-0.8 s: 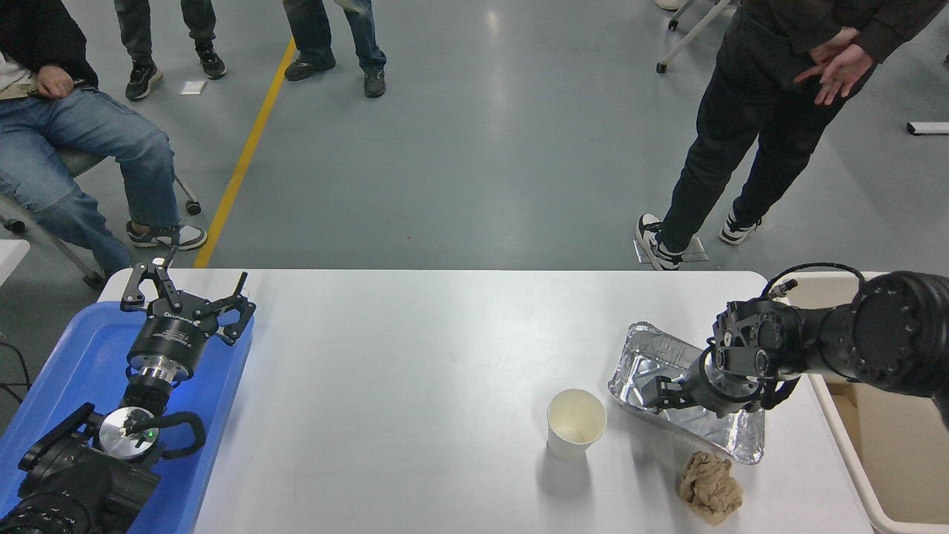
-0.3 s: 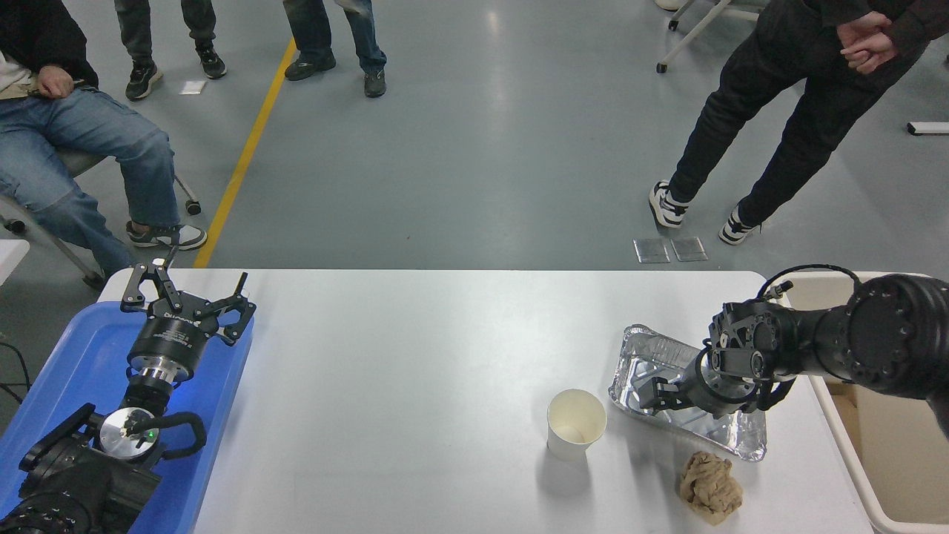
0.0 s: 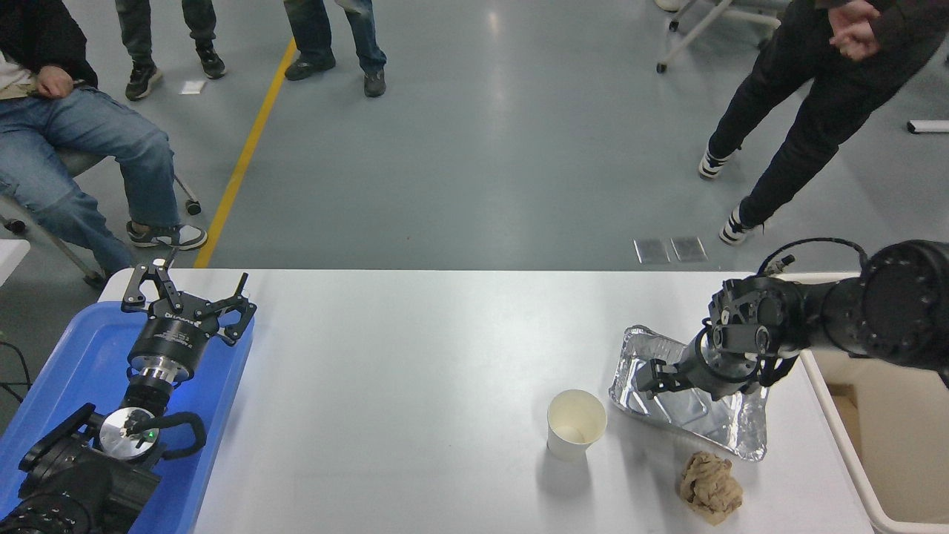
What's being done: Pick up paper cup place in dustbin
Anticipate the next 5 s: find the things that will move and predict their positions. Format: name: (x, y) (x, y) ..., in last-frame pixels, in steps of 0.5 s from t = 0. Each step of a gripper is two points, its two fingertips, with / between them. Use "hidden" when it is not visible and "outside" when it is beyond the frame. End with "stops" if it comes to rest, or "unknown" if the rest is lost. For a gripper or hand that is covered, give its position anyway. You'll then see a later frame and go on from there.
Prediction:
white paper cup: (575, 423) (575, 423) (575, 423) (575, 423) (575, 423) (575, 423) (581, 422) (587, 423) (580, 424) (610, 357) (670, 288)
robot's right gripper: (655, 394)/(715, 395) (683, 336)/(755, 336) (697, 302)/(788, 295) (586, 330)/(665, 319) (569, 375)/(635, 374) (585, 413)/(647, 412) (612, 420)/(631, 420) (615, 427)/(615, 427) (606, 432)/(606, 432) (650, 351)/(650, 351) (697, 266)/(697, 266)

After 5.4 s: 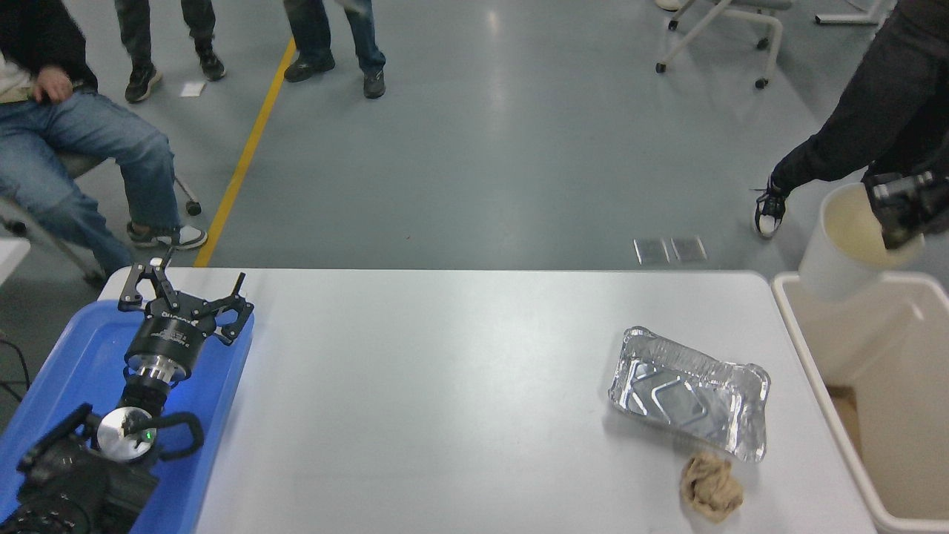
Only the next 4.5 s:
white paper cup: (856, 240) (943, 262) (930, 195) (925, 374) (913, 368) (891, 378) (872, 393) hidden hidden hidden
robot's right gripper: (898, 240)/(898, 240) outside outside outside (947, 377)/(947, 377) (924, 374)/(942, 381) (886, 370)/outside (818, 341)/(887, 360) (722, 307)/(795, 314) (633, 312)/(711, 305)

